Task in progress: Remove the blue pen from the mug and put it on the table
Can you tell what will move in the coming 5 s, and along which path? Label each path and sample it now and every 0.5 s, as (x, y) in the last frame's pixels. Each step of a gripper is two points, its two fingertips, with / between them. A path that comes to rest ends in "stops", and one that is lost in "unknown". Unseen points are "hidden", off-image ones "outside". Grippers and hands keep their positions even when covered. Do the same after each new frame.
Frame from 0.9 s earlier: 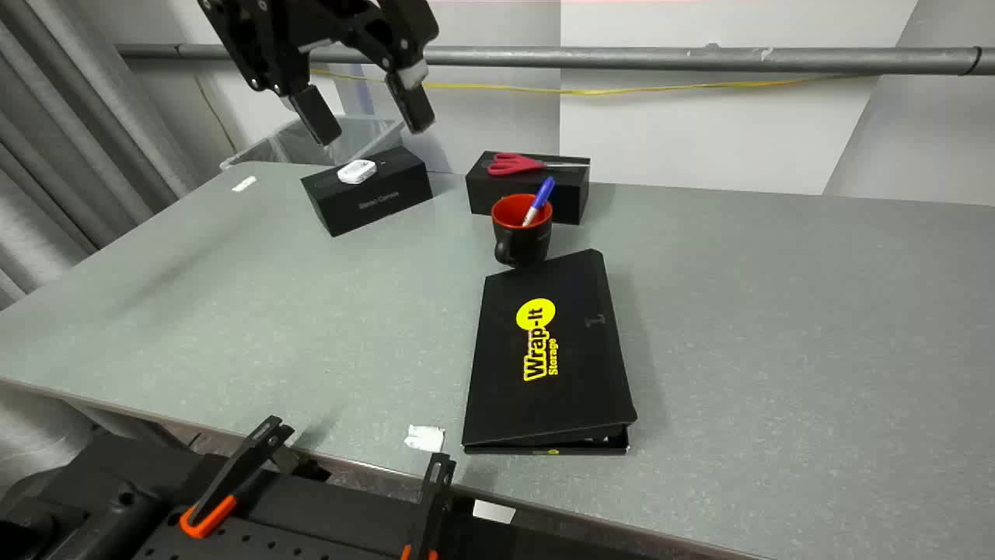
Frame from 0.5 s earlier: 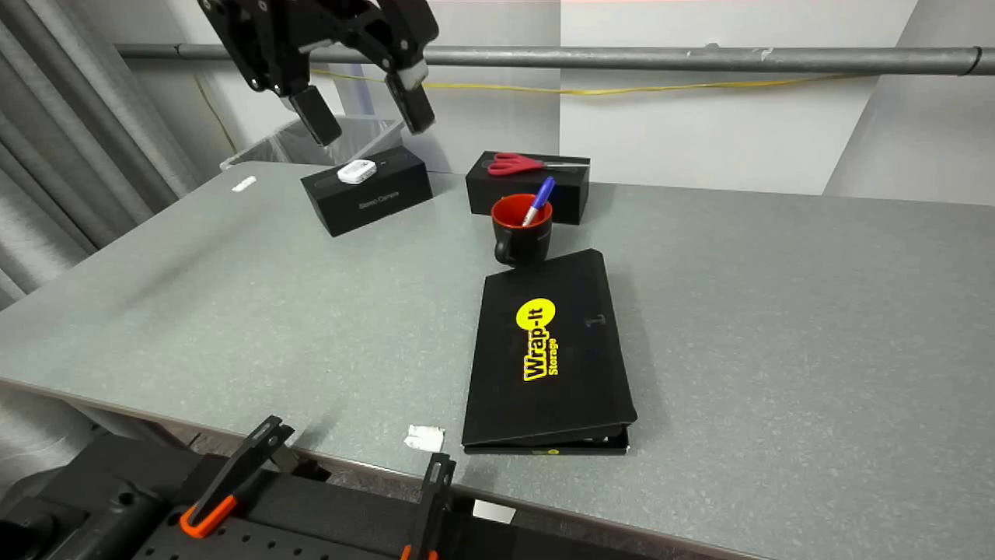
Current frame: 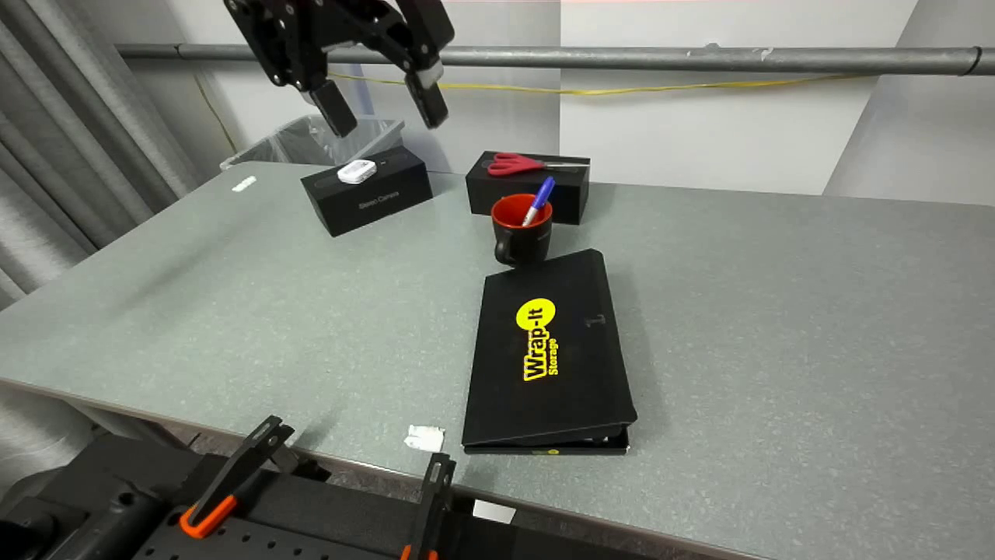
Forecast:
blue-capped pen: (532, 212) (532, 212) (532, 212) (532, 212) (532, 212) (532, 212) (532, 212) (517, 206) (486, 194) (455, 183) (434, 198)
black robot gripper: (347, 132)/(435, 124) (411, 131)/(485, 135) (421, 133)/(493, 139) (456, 142)/(520, 153) (495, 156)/(549, 171) (511, 173)/(560, 188) (521, 185)/(558, 196) (516, 181)/(539, 188) (487, 166)/(504, 170) (457, 150)/(469, 153) (436, 162)/(451, 162)

